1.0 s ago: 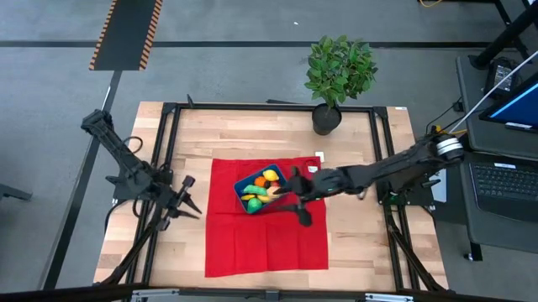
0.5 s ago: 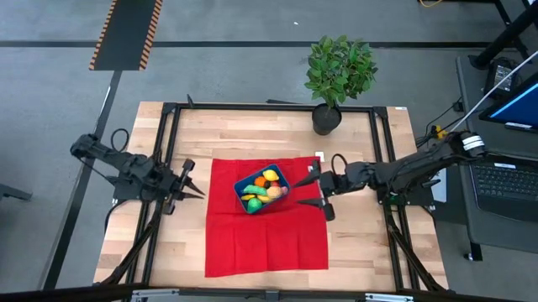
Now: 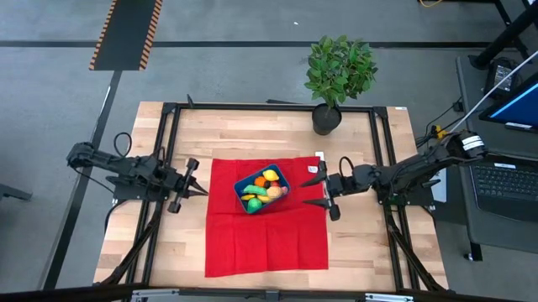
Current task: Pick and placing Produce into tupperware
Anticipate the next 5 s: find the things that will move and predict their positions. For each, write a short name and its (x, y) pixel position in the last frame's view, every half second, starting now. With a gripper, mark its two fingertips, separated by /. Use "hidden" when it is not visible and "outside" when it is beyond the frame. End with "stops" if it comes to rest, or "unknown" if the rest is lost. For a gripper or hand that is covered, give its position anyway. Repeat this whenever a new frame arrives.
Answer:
robot's left gripper: (209, 195)/(208, 195) (213, 185)/(212, 187) stops
robot's right gripper: (303, 202)/(299, 187) (312, 199)/(310, 185) (321, 193)/(318, 179) (331, 190)/(329, 175) (344, 192)/(340, 177) (341, 195)/(336, 180) stops

